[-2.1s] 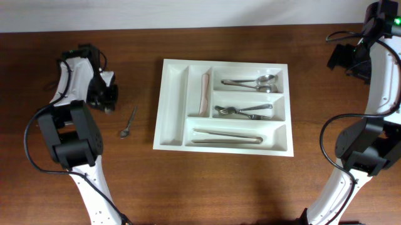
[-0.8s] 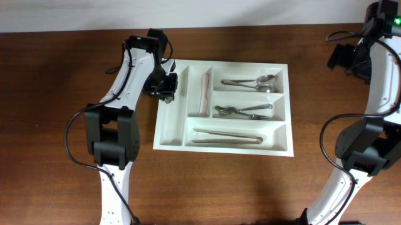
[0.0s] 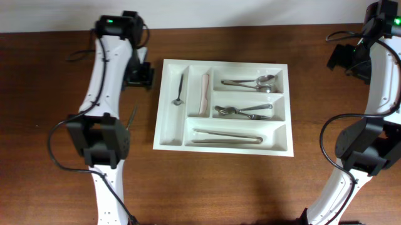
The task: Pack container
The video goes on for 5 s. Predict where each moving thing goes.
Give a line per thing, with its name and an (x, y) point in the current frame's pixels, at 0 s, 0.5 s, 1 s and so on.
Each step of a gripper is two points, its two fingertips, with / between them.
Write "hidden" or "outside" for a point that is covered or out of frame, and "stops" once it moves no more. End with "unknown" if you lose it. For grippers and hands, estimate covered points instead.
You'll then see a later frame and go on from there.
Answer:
robot's left gripper: (125, 90)/(148, 91) (115, 110)/(137, 112) (115, 96)/(142, 95) (83, 77)/(118, 70) (81, 127)/(115, 121) (113, 140)/(139, 126) (122, 140)/(143, 124) (122, 142)/(141, 126) (120, 133)/(129, 125) (122, 135)/(132, 126) (129, 129)/(130, 128)

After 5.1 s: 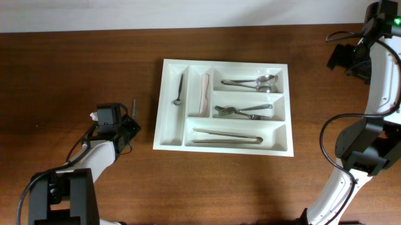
small silver teaspoon: (132, 117) (136, 104) (142, 83) (164, 83) (158, 94) hidden (175, 111) stops
robot's left gripper: (130, 127)/(130, 127) (131, 121)/(131, 121) (127, 88)/(127, 88) (157, 94)/(157, 94) (155, 103)/(155, 103) (159, 109)/(168, 105) (143, 89)/(166, 82) (76, 96)/(105, 82) (90, 104)/(120, 91) (62, 103)/(98, 85) (51, 126)/(93, 113)

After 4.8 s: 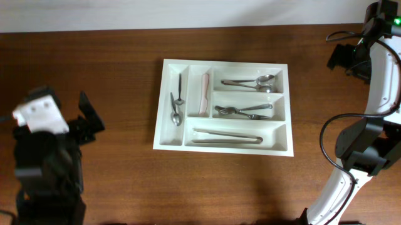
robot's left gripper: (38, 116)/(82, 101) (67, 138)/(106, 128) (74, 145)/(111, 136) (82, 149)/(117, 141) (94, 147)/(127, 142) stops
robot's right gripper: (334, 68)/(364, 81) (334, 69)/(364, 81) (334, 68)/(364, 81) (334, 68)/(364, 81) (334, 68)/(364, 81) (334, 69)/(364, 81) (334, 69)/(364, 81) (334, 68)/(365, 81) (343, 63)/(379, 79) (320, 96)/(358, 105) (302, 121)/(336, 127)

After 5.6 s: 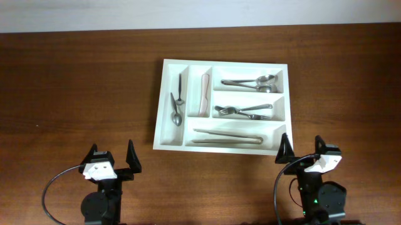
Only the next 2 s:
robot's right gripper: (284, 134)/(315, 136) (276, 137)/(308, 136) stops

